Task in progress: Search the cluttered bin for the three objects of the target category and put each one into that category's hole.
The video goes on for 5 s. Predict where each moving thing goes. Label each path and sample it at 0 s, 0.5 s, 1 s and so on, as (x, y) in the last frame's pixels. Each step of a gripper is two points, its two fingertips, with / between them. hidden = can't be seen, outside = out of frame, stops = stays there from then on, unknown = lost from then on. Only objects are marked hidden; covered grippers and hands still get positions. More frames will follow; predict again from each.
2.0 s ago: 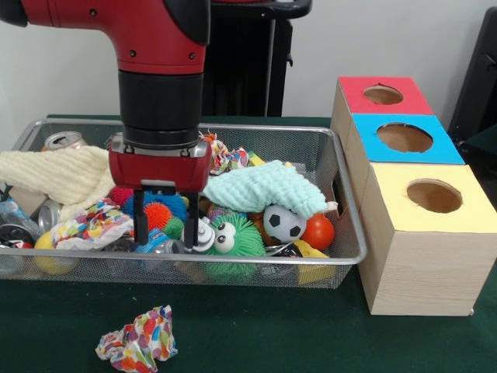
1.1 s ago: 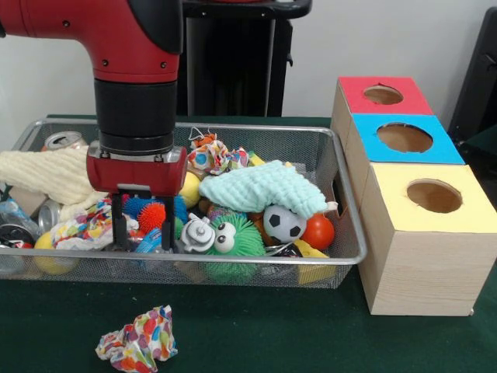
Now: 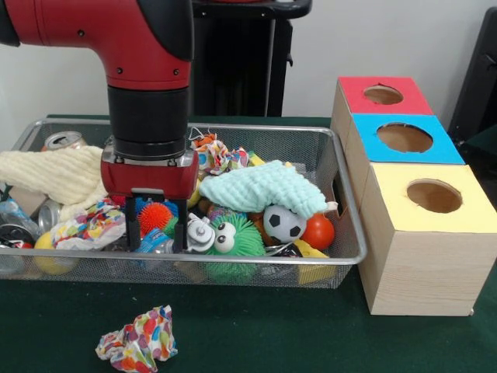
gripper: (170, 250)/(135, 249) (170, 250)/(136, 249) (170, 250)/(136, 249) (171, 252)/(136, 251) (173, 253)/(138, 253) (174, 253)/(139, 253) (175, 254)/(141, 254) (184, 256)/(149, 257) (183, 258)/(148, 258) (177, 256)/(142, 257) (178, 252)/(144, 253)

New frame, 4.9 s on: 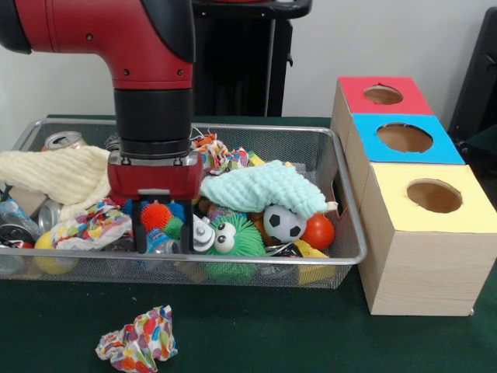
gripper: (179, 252)/(144, 252) (193, 246)/(160, 247) (204, 242)/(171, 243) (201, 241)/(169, 243) (185, 238)/(153, 239) (183, 237)/(151, 238) (191, 237)/(159, 239) (193, 237)/(161, 239) (192, 237)/(160, 239) (192, 236)/(159, 238) (191, 231)/(157, 232)

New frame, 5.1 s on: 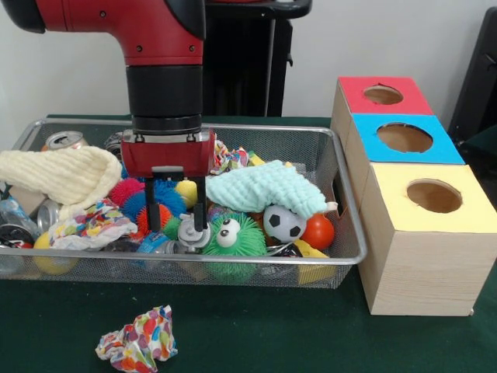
gripper: (191, 230)/(157, 232) (189, 229)/(155, 230) (174, 227)/(140, 228) (163, 226)/(129, 226) (175, 227)/(141, 228) (184, 228)/(150, 229) (170, 227)/(136, 227) (160, 226)/(126, 226) (162, 227)/(129, 227) stops

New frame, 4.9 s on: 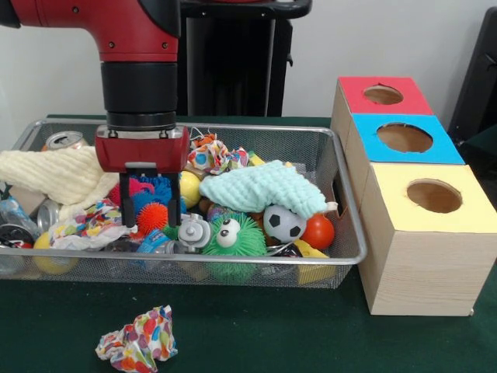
gripper: (165, 227)/(131, 227) (166, 226)/(133, 227) (168, 227)/(135, 227) (174, 229)/(140, 230) (178, 231)/(145, 233) (168, 231)/(135, 232) (163, 231)/(130, 232) (186, 233)/(154, 235) (188, 233)/(156, 235) (182, 233)/(150, 235) (176, 233)/(145, 235)

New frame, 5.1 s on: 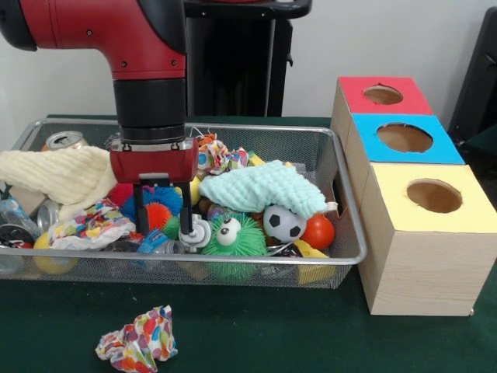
gripper: (178, 233)/(146, 235) (189, 233)/(157, 235) (193, 226)/(163, 227) (194, 220)/(165, 220) (193, 219)/(164, 219) (199, 211)/(170, 211) (200, 200)/(172, 199) (194, 192)/(165, 190) (188, 189)/(159, 187) (185, 187)/(155, 184) (183, 188)/(153, 185)

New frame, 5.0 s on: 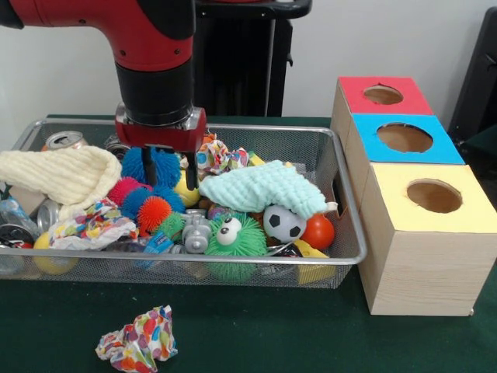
gripper: (183, 188)/(153, 185) (176, 202)/(145, 199) (169, 210)/(137, 207) (168, 211)/(136, 207) (165, 220)/(132, 217) (164, 230)/(130, 227) (164, 231)/(130, 228) (163, 231)/(130, 228) (164, 233)/(130, 230) (164, 241)/(129, 238) (161, 241)/(126, 239)

